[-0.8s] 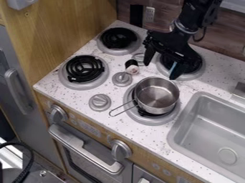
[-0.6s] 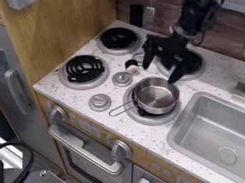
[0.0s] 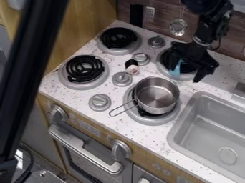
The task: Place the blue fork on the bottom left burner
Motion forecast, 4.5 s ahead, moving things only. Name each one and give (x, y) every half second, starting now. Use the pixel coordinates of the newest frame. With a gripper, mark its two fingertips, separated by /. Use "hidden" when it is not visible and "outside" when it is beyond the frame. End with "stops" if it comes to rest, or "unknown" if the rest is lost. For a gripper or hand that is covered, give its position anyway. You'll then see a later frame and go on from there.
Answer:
blue fork: (177, 66) (177, 66) (177, 66) (177, 67) (178, 68) (165, 51) (117, 42) (93, 56) (91, 62) (90, 67)
black robot gripper: (171, 70)/(195, 82) (168, 66)/(192, 73) (164, 69)/(186, 75) (165, 74)/(185, 80) (168, 77)/(184, 83) (156, 61)/(169, 66) (107, 52)/(121, 57) (83, 62)/(98, 68) (80, 57)/(98, 64) (78, 51)/(98, 60)

